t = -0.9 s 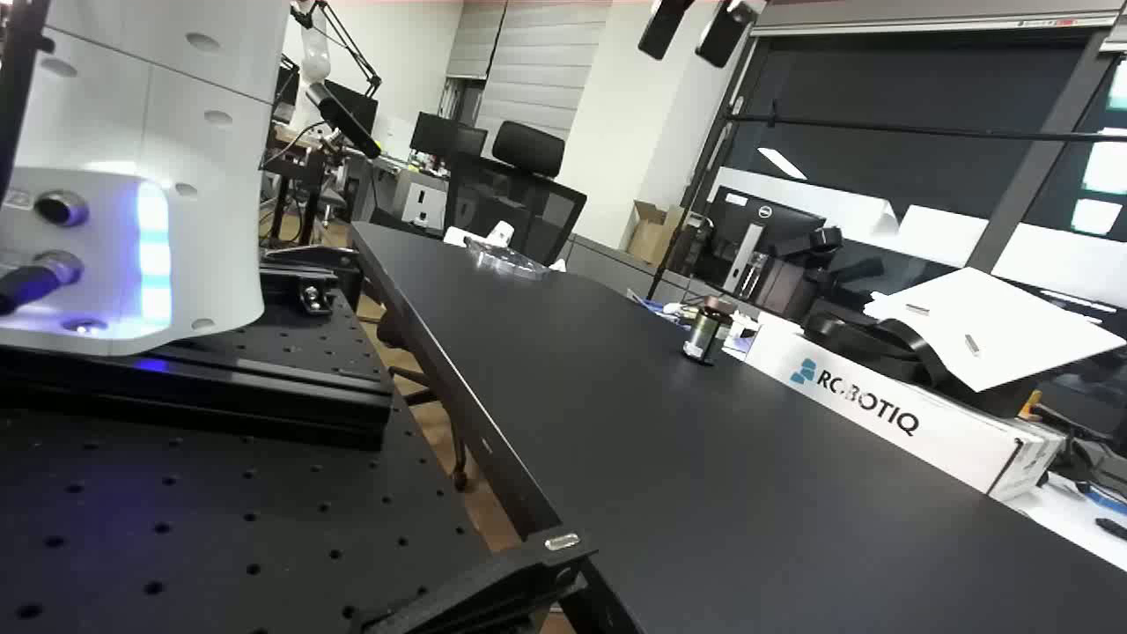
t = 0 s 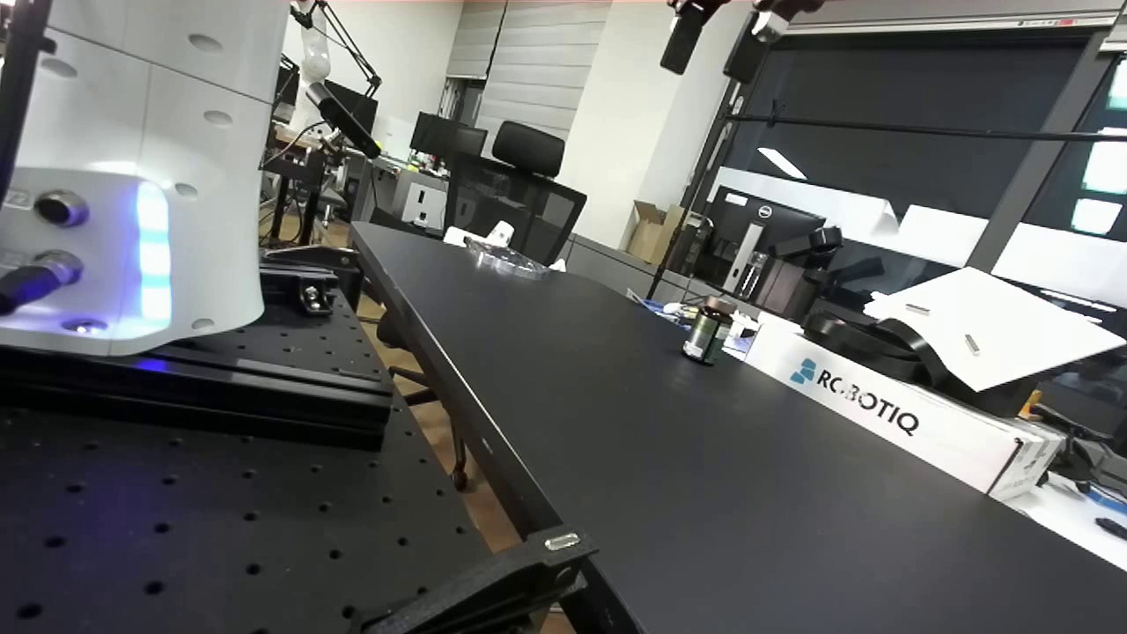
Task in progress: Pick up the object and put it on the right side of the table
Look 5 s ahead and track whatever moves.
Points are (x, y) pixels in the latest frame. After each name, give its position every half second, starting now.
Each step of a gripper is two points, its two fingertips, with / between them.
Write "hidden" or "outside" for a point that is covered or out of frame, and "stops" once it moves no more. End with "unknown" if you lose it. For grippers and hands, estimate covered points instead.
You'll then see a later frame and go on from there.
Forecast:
dark green bottle with brown cap: (708, 331) (708, 331) (708, 331) (708, 331) (708, 331) (708, 331) (708, 331) (708, 331) (708, 331) (721, 304) (736, 273)
black two-finger Robotiq gripper: (673, 70)/(736, 79) (675, 148)/(733, 160) (687, 195)/(740, 210) (706, 201)/(760, 217) (710, 206)/(764, 223) (720, 229)/(773, 247) (698, 269)/(751, 288) (691, 283)/(743, 304) (700, 296)/(740, 314) (714, 273)/(750, 288) (729, 245)/(763, 257)

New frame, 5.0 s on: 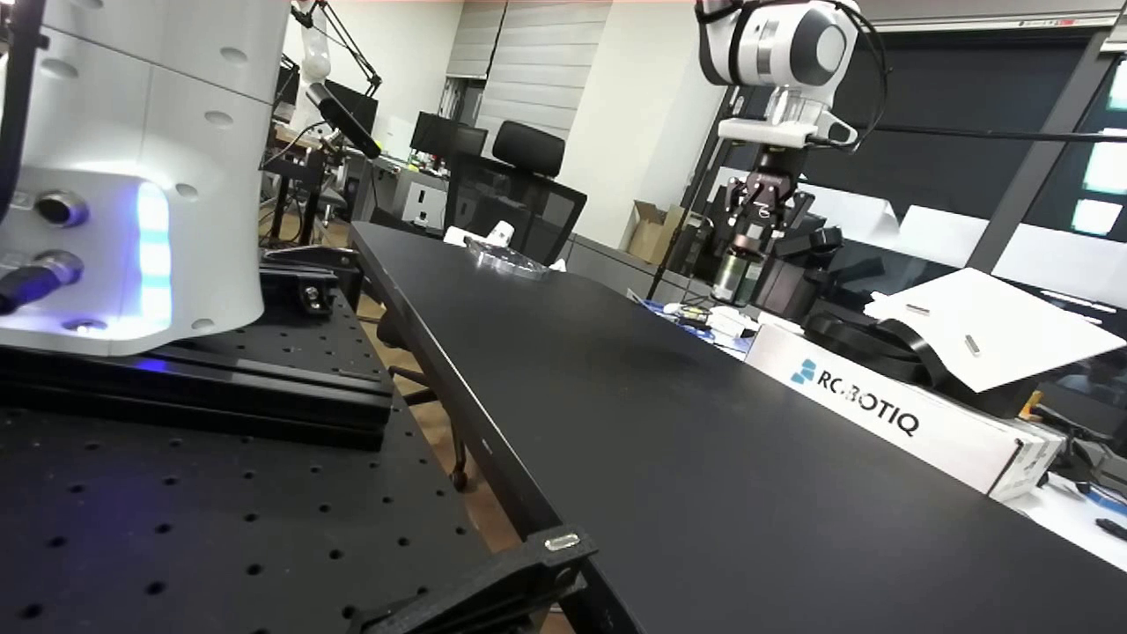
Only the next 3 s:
dark green bottle with brown cap: (736, 273) (781, 279) (826, 285) (861, 310) (876, 375) (887, 429) (884, 442)
black two-finger Robotiq gripper: (729, 245)/(763, 257) (771, 244)/(813, 257) (812, 243)/(863, 257) (847, 263)/(902, 279) (866, 323)/(921, 346) (885, 361)/(942, 390) (901, 308)/(977, 339)

